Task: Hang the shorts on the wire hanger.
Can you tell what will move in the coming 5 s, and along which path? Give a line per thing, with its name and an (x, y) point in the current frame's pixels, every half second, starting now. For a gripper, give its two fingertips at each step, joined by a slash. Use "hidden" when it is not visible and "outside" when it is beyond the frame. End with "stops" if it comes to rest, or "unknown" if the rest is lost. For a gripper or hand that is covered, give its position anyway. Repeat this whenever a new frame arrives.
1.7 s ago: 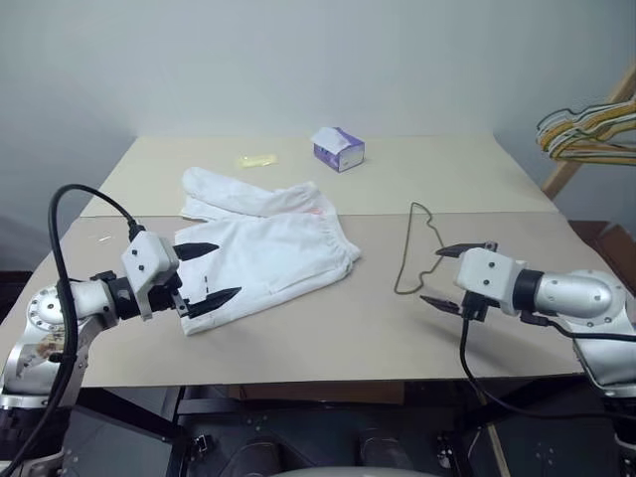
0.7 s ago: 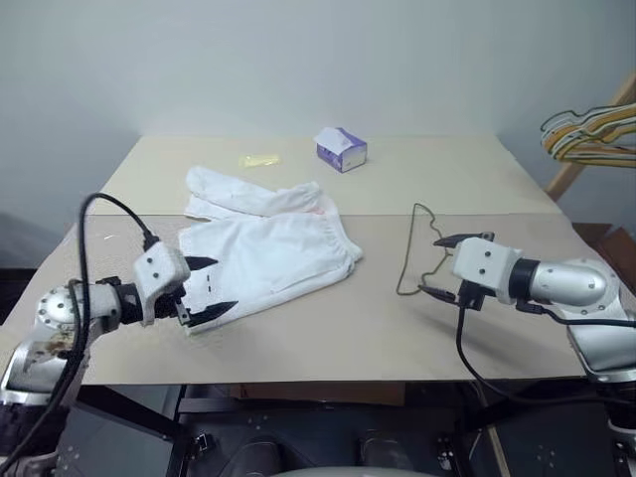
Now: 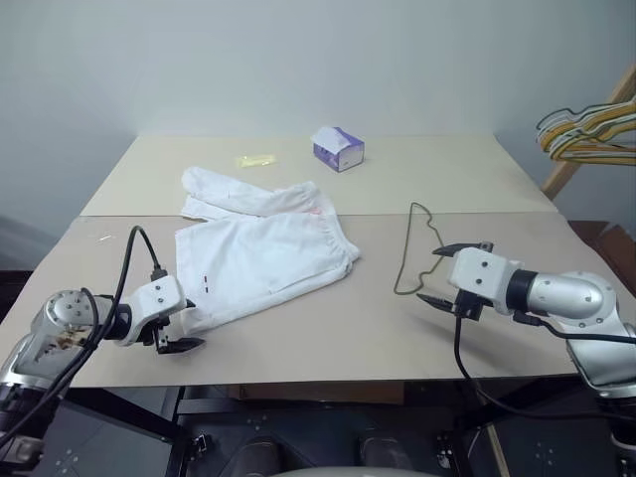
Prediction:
white shorts: (261, 247) (256, 250) (251, 252) (247, 254) (250, 257) (262, 271) (274, 163) (281, 152) (276, 243) (273, 278) (273, 283)
green wire hanger: (426, 250) (424, 250) (422, 249) (420, 248) (422, 249) (426, 250) (429, 251) (412, 245) (413, 247) (423, 251) (424, 251)
left gripper: (196, 305)/(206, 341) (185, 310)/(193, 335) (175, 315)/(181, 330) (166, 319)/(170, 325) (163, 322)/(168, 328) (164, 337)/(167, 343) outside (167, 230)/(167, 235) (160, 312)/(162, 318) (163, 361)/(162, 379) (191, 303)/(193, 347)
right gripper: (431, 252)/(415, 294) (400, 251)/(389, 290) (370, 249)/(364, 285) (343, 252)/(341, 280) (340, 274)/(339, 279) (361, 299)/(361, 304) (392, 133)/(390, 138) (387, 127)/(385, 132) (366, 263)/(367, 269) (368, 311)/(377, 331) (386, 267)/(379, 297)

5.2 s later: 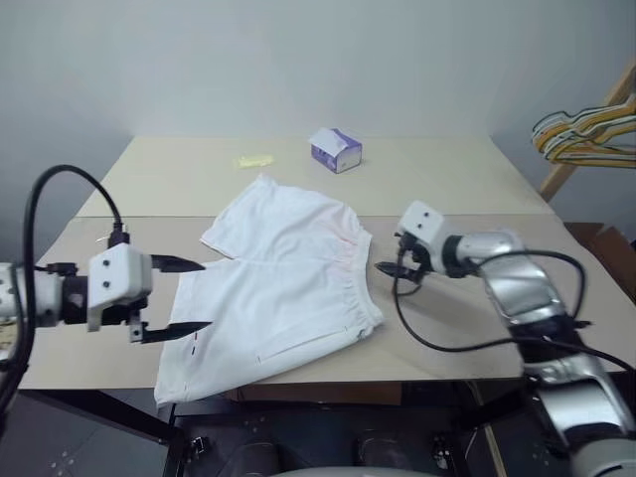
green wire hanger: (424, 251) (415, 245) (396, 248) (392, 247) (391, 246) (392, 233) (384, 186) (330, 174) (309, 167) (309, 168) (301, 166)
left gripper: (206, 267)/(213, 323) (226, 264)/(233, 317) (243, 252)/(252, 305) (257, 257)/(266, 310) (263, 260)/(273, 313) (268, 247)/(281, 292) (275, 204)/(299, 216) (294, 170)/(303, 177) (296, 161)/(299, 164) (292, 163)/(295, 166) (280, 160)/(283, 163)
right gripper: (396, 235)/(374, 265) (414, 267)/(403, 282) (427, 278)/(420, 286) (410, 265)/(392, 283) (400, 266)/(387, 276) (405, 257)/(401, 262) (404, 231)/(400, 234) (360, 231)/(356, 234) (343, 229)/(339, 232) (342, 226)/(333, 236) (349, 230)/(335, 253)

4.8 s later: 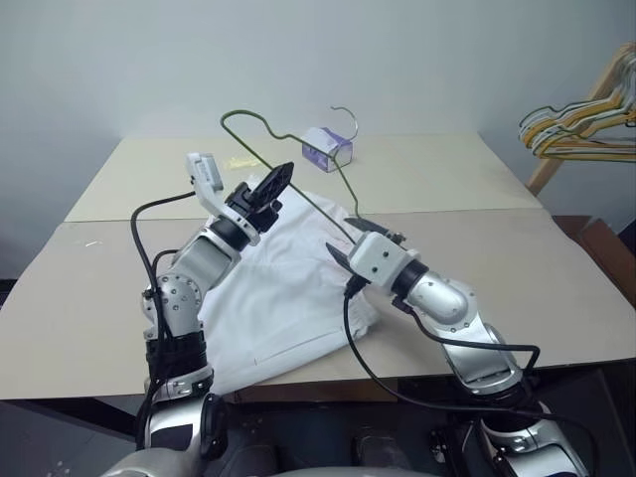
green wire hanger: (308, 168) (291, 162) (283, 158) (289, 156) (305, 137) (355, 150) (412, 229) (422, 283) (419, 278) (416, 268) (417, 260)
left gripper: (291, 162)/(294, 165) (263, 156)/(266, 160) (249, 152)/(252, 156) (254, 150)/(257, 154) (270, 161)/(274, 176) (273, 196)/(283, 223) (258, 236)/(274, 269) (263, 249)/(277, 286) (264, 255)/(278, 292) (266, 259)/(280, 296) (267, 262)/(282, 299)
right gripper: (343, 220)/(325, 242) (358, 246)/(350, 268) (358, 263)/(356, 282) (336, 266)/(333, 278) (330, 257)/(329, 262) (361, 259)/(361, 263) (419, 305)/(419, 309) (437, 347)/(437, 351) (436, 343)/(436, 347) (435, 334)/(435, 338) (436, 325)/(436, 329)

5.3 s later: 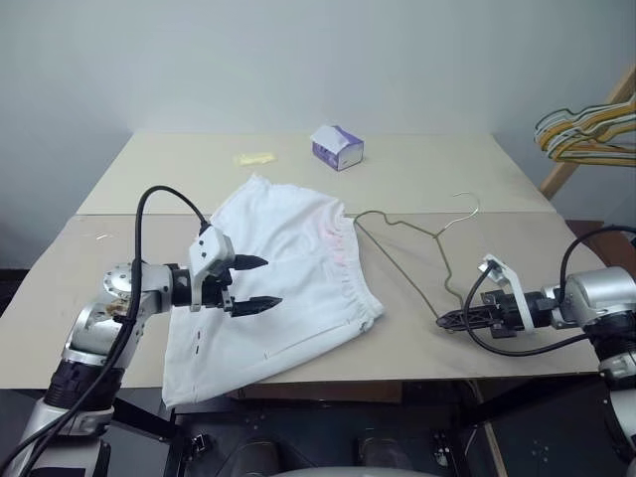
white shorts: (271, 283) (271, 283) (271, 283) (271, 283) (284, 273) (270, 284) (258, 293) (257, 293) (255, 292) (252, 291) (240, 285)
green wire hanger: (419, 256) (407, 273) (394, 258) (378, 251) (381, 223) (345, 223) (310, 225) (302, 225) (295, 225) (287, 216) (279, 190)
left gripper: (268, 262)/(283, 299) (268, 265)/(283, 301) (268, 266)/(283, 303) (266, 271)/(282, 307) (272, 274)/(286, 310) (249, 199)/(265, 242) (234, 161)/(245, 207) (238, 185)/(248, 215) (243, 210)/(250, 224) (242, 217)/(248, 222) (231, 196)/(236, 200)
right gripper: (436, 320)/(436, 324) (436, 340)/(437, 344) (433, 319)/(434, 323) (416, 310)/(417, 314) (399, 281)/(400, 285) (387, 270)/(387, 274) (375, 261)/(374, 265) (369, 258)/(368, 263) (364, 254)/(362, 262) (361, 242)/(355, 259) (365, 245)/(347, 262)

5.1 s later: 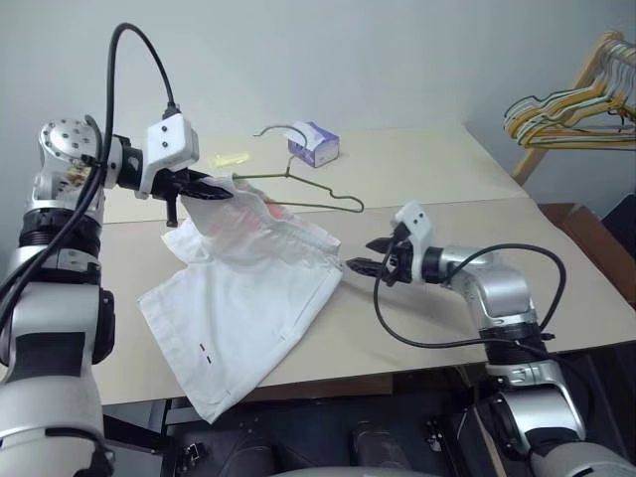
white shorts: (237, 284) (241, 283) (261, 284) (287, 280) (300, 272) (304, 272) (303, 275) (303, 276) (305, 278) (313, 276) (354, 260)
green wire hanger: (277, 185) (274, 184) (271, 198) (279, 203) (292, 200) (296, 201) (297, 204) (298, 206) (301, 206) (320, 196) (393, 177)
left gripper: (229, 192)/(234, 196) (225, 191)/(230, 195) (221, 204)/(226, 207) (227, 207)/(232, 211) (238, 207)/(243, 211) (241, 206)/(246, 210) (241, 207)/(246, 211) (241, 207)/(246, 211) (241, 185)/(248, 207) (236, 135)/(250, 186) (238, 120)/(255, 172)
right gripper: (366, 245)/(345, 262) (333, 262)/(333, 266) (356, 245)/(356, 249) (374, 229)/(374, 233) (367, 199)/(366, 203) (365, 195)/(359, 208) (358, 203)/(351, 220) (353, 209)/(343, 229) (355, 216)/(346, 228) (369, 221)/(364, 226) (423, 217)/(421, 222)

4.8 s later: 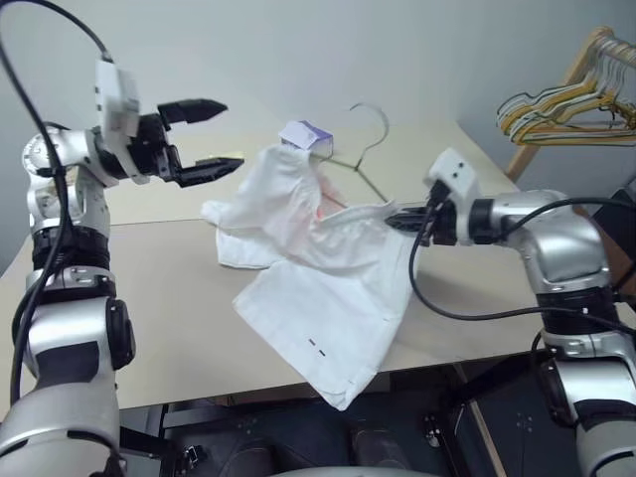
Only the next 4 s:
white shorts: (321, 269) (404, 246) (497, 239) (553, 238) (565, 241) (568, 248) (568, 258) (578, 267) (617, 308)
green wire hanger: (344, 179) (467, 175) (582, 176) hidden hidden hidden hidden hidden hidden
left gripper: (228, 107)/(244, 160) (254, 140)/(270, 190) (272, 143)/(288, 193) (274, 145)/(291, 196) (276, 148)/(294, 199) (275, 150)/(292, 200) (272, 147)/(290, 197) (238, 184)/(261, 225) (226, 222)/(252, 256)
right gripper: (387, 218)/(385, 222) (477, 217)/(476, 222) (553, 198)/(551, 203) (618, 201)/(616, 206) (631, 211)/(629, 216) (632, 207)/(629, 221) outside (487, 111)/(444, 155) (417, 180)/(389, 218)

